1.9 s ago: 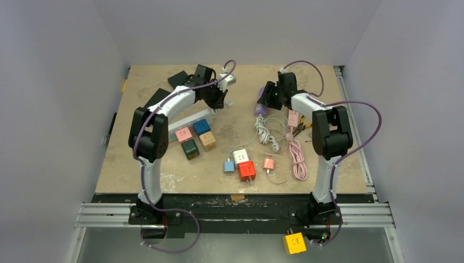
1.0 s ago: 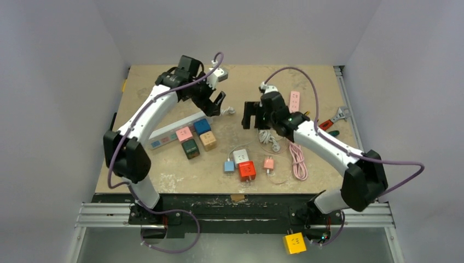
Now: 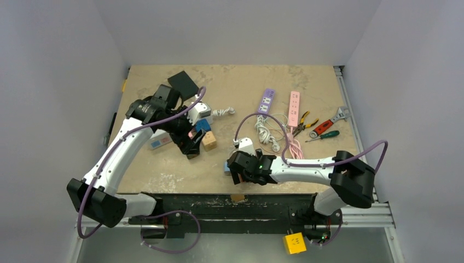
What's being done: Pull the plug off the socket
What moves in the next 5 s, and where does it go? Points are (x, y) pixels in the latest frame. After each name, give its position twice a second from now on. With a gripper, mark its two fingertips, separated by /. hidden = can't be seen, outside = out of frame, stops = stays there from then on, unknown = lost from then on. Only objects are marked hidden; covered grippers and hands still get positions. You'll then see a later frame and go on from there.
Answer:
red cube socket: (246, 171) (247, 158) (246, 149) (231, 154) (227, 151) (227, 152) (234, 159) (251, 162) (276, 140) (278, 125) (277, 122)
white cube socket: hidden (241, 142) (237, 139) (216, 147) (213, 147) (215, 148) (219, 153) (209, 143) hidden hidden hidden
robot's left gripper: (188, 136)/(199, 153) (196, 138)/(204, 158) (202, 132)/(201, 161) (206, 132)/(202, 158) (217, 133)/(209, 155) (217, 135)/(212, 149) (221, 140)/(216, 152) (207, 134)/(202, 146) (230, 120)/(227, 134) (239, 131)/(238, 143) (249, 138)/(249, 150)
robot's right gripper: (237, 175)/(256, 168) (242, 167)/(255, 162) (242, 154)/(252, 148) (228, 160)/(234, 152) (223, 157)/(228, 149) (224, 157)/(228, 149) (232, 165)/(236, 156) (249, 171)/(257, 163) (271, 138)/(284, 139) (273, 122)/(285, 125) (270, 119)/(282, 121)

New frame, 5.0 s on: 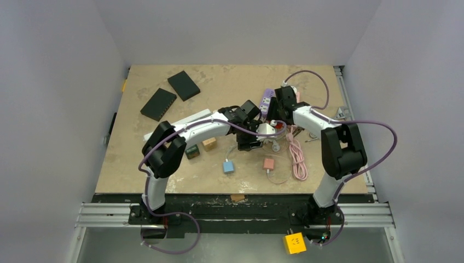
robot's left gripper: (249, 138)/(249, 149) (249, 143)/(250, 155) (246, 142)/(248, 162) (201, 102)/(212, 123) (151, 125)/(166, 136) (154, 122)/(166, 135) (164, 127)/(173, 139) (169, 135)/(172, 139) (167, 129)/(170, 134) (169, 137)/(172, 142) (171, 135)/(174, 140)
robot's right gripper: (270, 118)/(282, 121) (271, 118)/(283, 121) (269, 109)/(289, 114) (258, 102)/(280, 104) (204, 128)/(225, 119) (208, 135)/(228, 126) (220, 133)/(241, 126) (226, 138)/(246, 131) (215, 134)/(235, 125) (205, 128)/(225, 120) (202, 137)/(221, 130)

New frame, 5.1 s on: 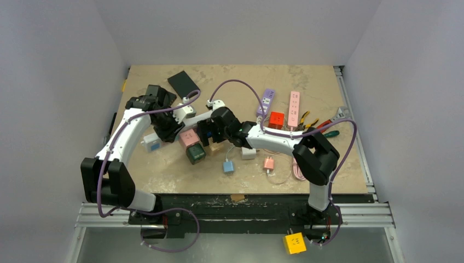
white power strip: (178, 131) (178, 133) (179, 133) (184, 132) (185, 129) (174, 122) (170, 128) (162, 128) stops
pink cube socket: (189, 138) (191, 139) (191, 139) (196, 141) (193, 137) (180, 130) (180, 134) (173, 133) (173, 133) (175, 136) (176, 136)
dark green cube socket: (195, 153) (196, 155) (198, 154) (202, 155) (199, 151) (188, 142) (189, 146) (183, 145) (184, 146) (186, 149) (187, 149)
tan cube socket: (215, 145) (216, 147) (217, 146) (222, 148) (229, 154) (233, 156) (225, 150) (219, 151) stops
robot's left gripper: (171, 136)/(174, 141) (172, 137)/(175, 142) (173, 137)/(176, 142) (176, 137)/(179, 142) (175, 134)/(179, 139) (160, 127)/(165, 132) (159, 136)/(164, 139) stops
robot's right gripper: (202, 138)/(221, 131) (201, 138)/(219, 131) (200, 134)/(212, 129) (206, 137)/(217, 132) (214, 142)/(225, 138) (220, 146)/(231, 143) (209, 130)/(221, 127) (208, 139)/(222, 137) (202, 125)/(222, 119) (176, 137)/(193, 126) (172, 145)/(188, 132)

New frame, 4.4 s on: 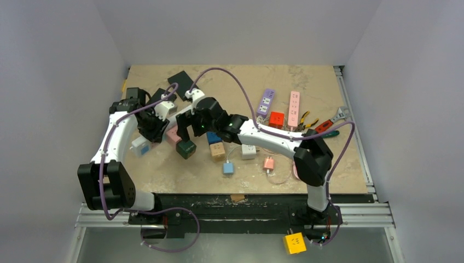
dark green cube socket: (186, 149) (186, 149) (187, 148) (190, 150) (192, 154) (199, 164) (201, 173) (198, 177) (199, 176) (199, 176) (200, 165)
robot's left gripper: (156, 137)/(161, 141) (156, 135)/(161, 139) (156, 135)/(161, 138) (159, 138)/(164, 142) (157, 136)/(162, 140) (149, 129)/(154, 133) (153, 133)/(164, 142) (156, 129)/(171, 142) (159, 127)/(174, 139) (153, 121)/(169, 133) (150, 112)/(168, 123)
robot's right gripper: (178, 133)/(196, 122) (172, 145)/(188, 133) (170, 142)/(184, 131) (172, 144)/(182, 135) (175, 145)/(185, 137) (185, 157)/(196, 150) (185, 169)/(195, 161) (182, 176)/(196, 161) (176, 175)/(190, 159) (180, 178)/(191, 162) (183, 164)/(191, 153)

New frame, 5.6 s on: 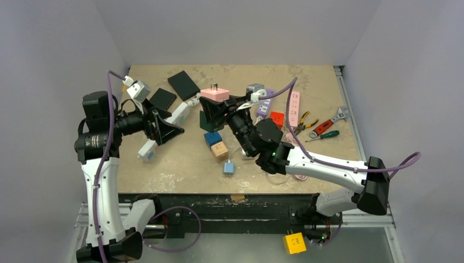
pink cube socket: (215, 97) (215, 95) (205, 98) (195, 101) (195, 103) (198, 111) (203, 128) (201, 136) (201, 138) stops
dark green cube socket: (209, 121) (207, 119) hidden hidden hidden (183, 121) (183, 134) (181, 140) stops
robot's left gripper: (172, 114)/(184, 129) (175, 120)/(186, 141) (185, 114)/(196, 136) (189, 115)/(200, 130) (188, 117)/(197, 127) (182, 115)/(192, 129) (184, 123)/(191, 140) (183, 127)/(188, 144) (183, 129)/(188, 146) stops
robot's right gripper: (202, 97)/(216, 93) (201, 94)/(215, 91) (185, 100)/(200, 95) (178, 104)/(193, 98) (178, 106)/(197, 100) (196, 126)/(216, 113) (214, 127)/(229, 116) (204, 141)/(208, 129) (196, 144)/(199, 134) stops

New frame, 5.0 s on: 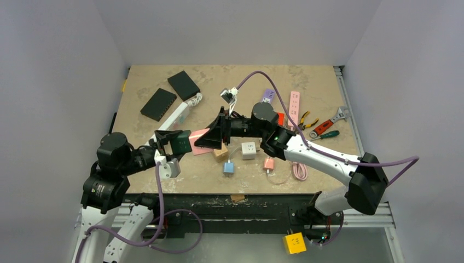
pink cube socket: (201, 141) (196, 148) (194, 146) (216, 150) (236, 139) hidden hidden (312, 149) stops
dark green cube socket: (181, 143) (177, 149) (175, 147) (175, 148) (174, 147) (175, 147) (176, 149) (175, 152) (167, 158) stops
robot's left gripper: (183, 131)/(188, 148) (186, 127)/(191, 151) (186, 131)/(189, 148) (183, 133)/(188, 149) (183, 132)/(188, 147) (177, 148)/(182, 159) (175, 149)/(182, 158) (172, 147)/(184, 161) (174, 141)/(188, 154) (174, 139)/(189, 153) (164, 135)/(181, 145)
robot's right gripper: (194, 143)/(197, 137) (190, 149)/(193, 143) (189, 147)/(193, 140) (211, 150)/(213, 143) (228, 138)/(232, 134) (274, 129)/(283, 135) (300, 142)/(310, 152) (306, 147)/(316, 156) (302, 145)/(318, 159) (284, 124)/(305, 133) (208, 125)/(227, 116)

